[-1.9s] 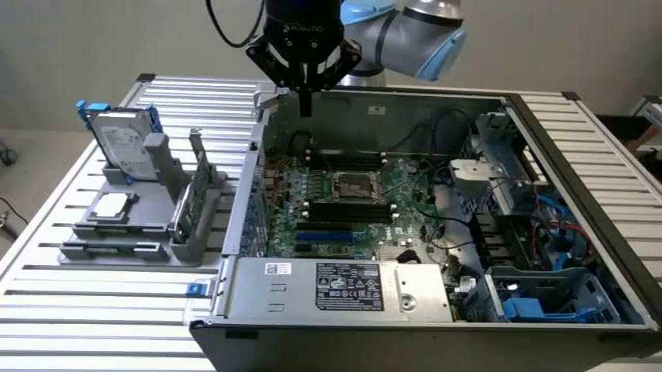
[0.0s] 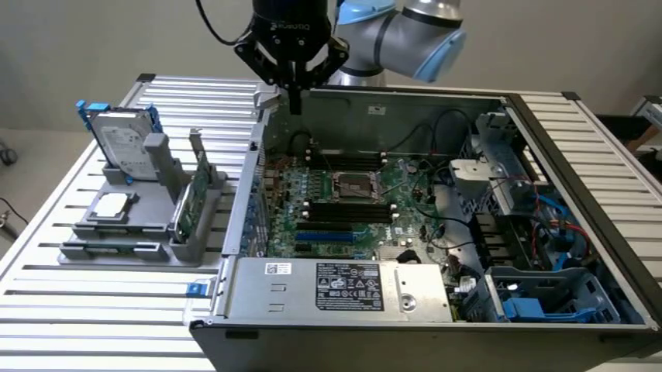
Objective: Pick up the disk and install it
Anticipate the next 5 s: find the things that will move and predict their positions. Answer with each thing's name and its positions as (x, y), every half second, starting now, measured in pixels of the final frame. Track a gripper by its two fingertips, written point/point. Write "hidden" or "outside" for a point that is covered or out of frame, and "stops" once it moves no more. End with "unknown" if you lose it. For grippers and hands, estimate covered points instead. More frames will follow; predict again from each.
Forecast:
black two-finger gripper: (293, 115)/(299, 115) (276, 110)/(282, 110) (259, 106)/(265, 106) (240, 104)/(247, 104) (226, 102)/(233, 102) (210, 101)/(216, 101) (192, 98)/(199, 98) (178, 95)/(184, 95) (164, 92)/(170, 92) (151, 90)/(157, 89) (138, 89)/(143, 88)

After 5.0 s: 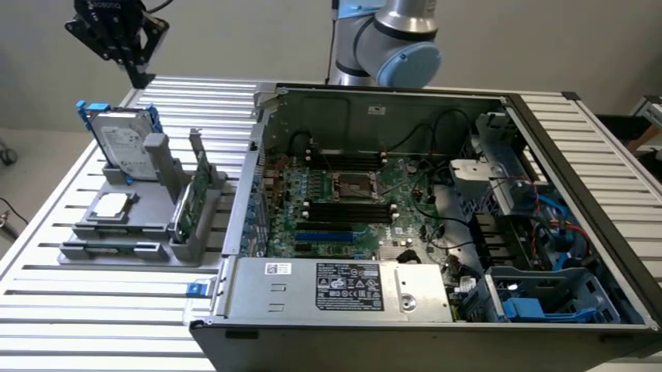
black two-finger gripper: (138, 89)/(143, 88) (125, 88)/(130, 87) (112, 87)/(119, 86) (101, 87)/(108, 86) (90, 88)/(97, 86) stops

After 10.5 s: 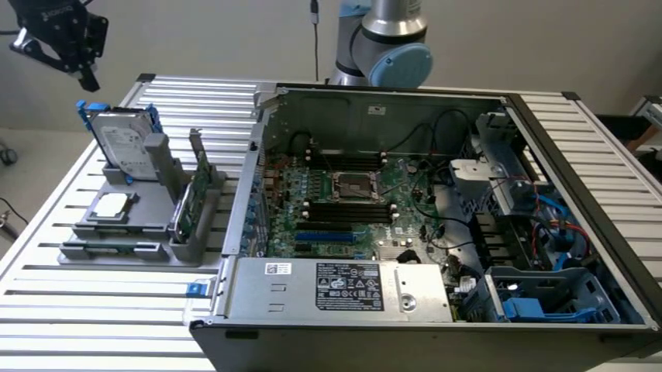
black two-finger gripper: (90, 92)/(96, 90) (89, 93)/(96, 90) (89, 93)/(95, 91) (88, 94)/(94, 91) (89, 95)/(95, 92) (90, 96)/(95, 93) (88, 98)/(97, 91) (87, 100)/(99, 89) (86, 103)/(100, 90) (86, 107)/(100, 94) (89, 113)/(104, 100)

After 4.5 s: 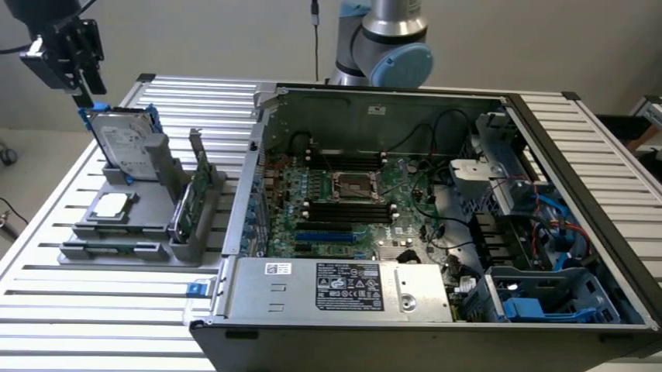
black two-finger gripper: (86, 107)/(100, 94) (89, 113)/(104, 100) (92, 119)/(107, 105) (95, 124)/(109, 111) (97, 129)/(111, 116) (99, 134)/(113, 120) (101, 138)/(115, 125) stops

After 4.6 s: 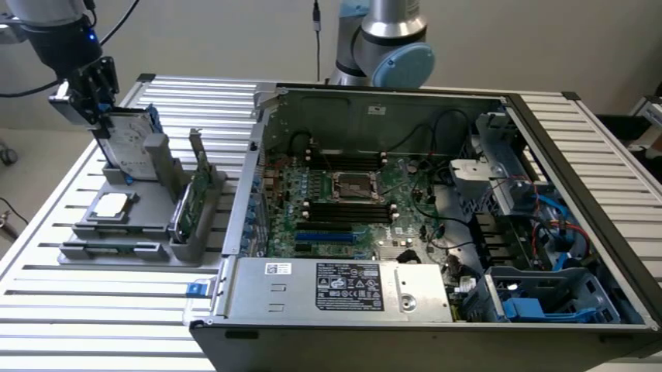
hard disk in blue caddy: (128, 143) (128, 143) (128, 143) (128, 143) (128, 143) (129, 142) (129, 142) (129, 142) (129, 142) (126, 133) (123, 124)
black two-finger gripper: (102, 139)/(116, 126) (102, 139)/(115, 126) (102, 138)/(115, 125) (102, 137)/(115, 125) (103, 137)/(113, 127) (104, 135)/(112, 128) (104, 134)/(111, 128) (104, 134)/(111, 128) (104, 134)/(111, 128) (99, 125)/(105, 118) (94, 115)/(100, 109)

